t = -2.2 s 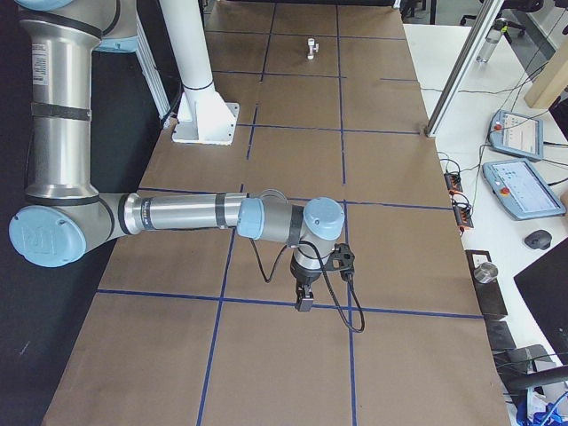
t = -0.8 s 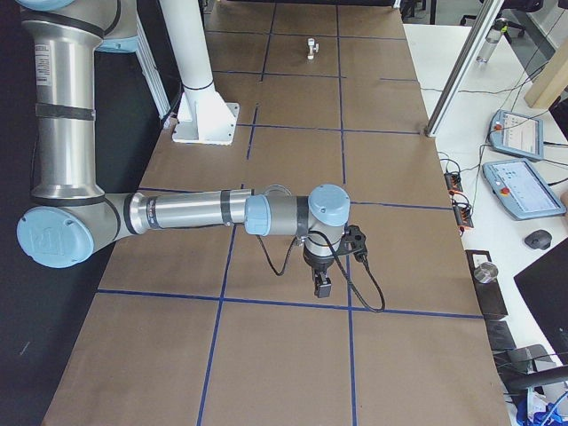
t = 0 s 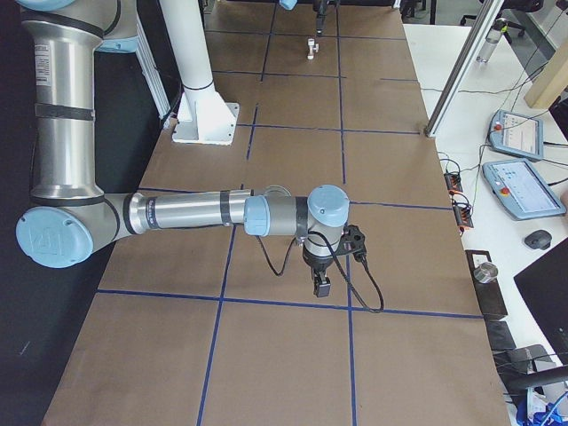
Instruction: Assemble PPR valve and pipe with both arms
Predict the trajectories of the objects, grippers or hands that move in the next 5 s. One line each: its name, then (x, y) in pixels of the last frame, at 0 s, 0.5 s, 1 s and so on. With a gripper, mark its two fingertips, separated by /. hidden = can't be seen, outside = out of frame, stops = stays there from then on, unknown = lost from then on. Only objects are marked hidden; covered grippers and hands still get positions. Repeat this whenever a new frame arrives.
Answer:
white PPR valve: (311, 49) (311, 49) (311, 49) (311, 48) (311, 47) (311, 46) (310, 64) (308, 83) (306, 99) (305, 107) (305, 114)
robot's left gripper: (321, 30)/(319, 38) (317, 37)/(316, 45) (315, 40)/(312, 48) (313, 42)/(310, 50) (313, 45)/(312, 49) (313, 43)/(312, 47) (312, 44)/(311, 49) (306, 74)/(307, 80) (310, 96)/(311, 103) (308, 106)/(309, 112) (307, 110)/(307, 116)

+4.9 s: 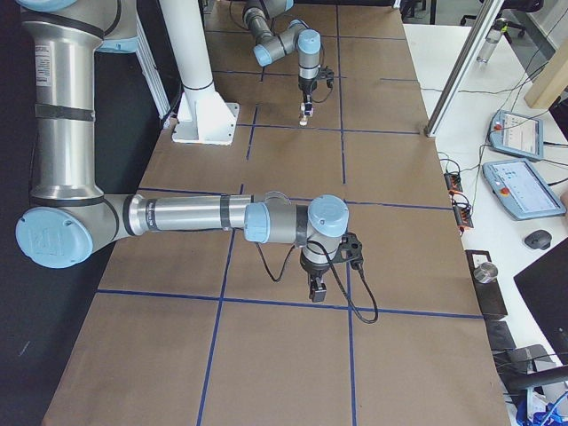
robot's left gripper: (306, 109)/(307, 115) (309, 111)/(310, 117) (310, 114)/(311, 120) (311, 114)/(312, 122) (312, 106)/(314, 119) (319, 85)/(319, 97) (332, 47)/(326, 58) (333, 9)/(326, 17) outside stops
robot's right gripper: (307, 266)/(313, 296) (307, 266)/(313, 296) (307, 266)/(313, 296) (306, 267)/(313, 297) (306, 267)/(313, 297) (307, 266)/(314, 296) (309, 265)/(315, 294) (312, 259)/(318, 289) (314, 241)/(319, 269) (310, 223)/(313, 248) (302, 218)/(304, 242)

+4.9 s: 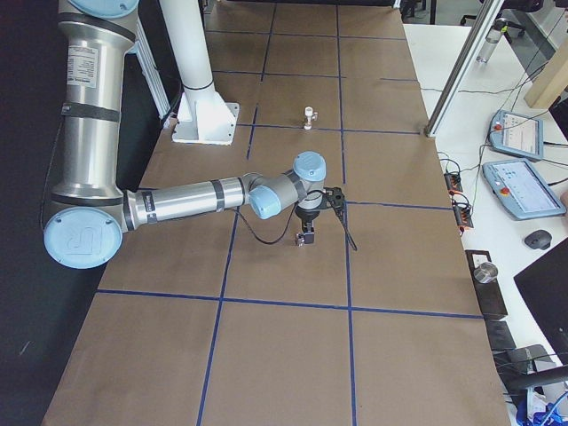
small metal pipe fitting: (301, 240) (301, 240) (301, 240) (305, 227) (317, 185) (329, 143) (324, 126) (319, 110) (314, 94) (312, 98) (310, 103)
robot's right gripper: (305, 218)/(308, 241) (296, 223)/(298, 245) (296, 228)/(299, 249) (298, 234)/(299, 243) (310, 203)/(311, 210) (327, 140)/(327, 146) (315, 114)/(314, 119) (311, 96)/(310, 100) (314, 89)/(310, 92) (312, 97)/(308, 100) (310, 102)/(307, 105)

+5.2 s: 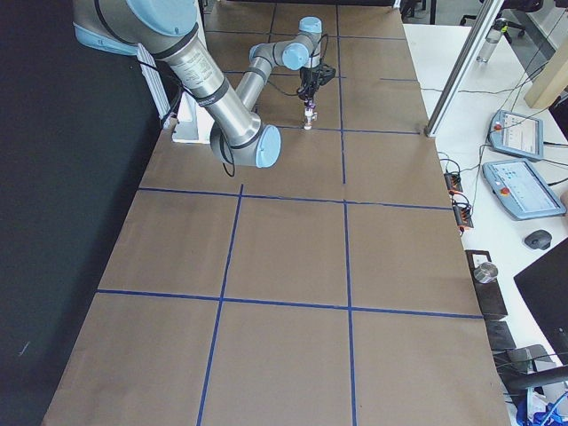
robot's right gripper: (310, 103)/(307, 106) (309, 103)/(306, 106) (308, 104)/(304, 107) (308, 106)/(304, 110) (314, 101)/(303, 112) (330, 95)/(320, 107) (354, 113)/(347, 127) (374, 164)/(375, 183) (359, 233)/(369, 259) (323, 276)/(333, 308) (315, 281)/(321, 313)

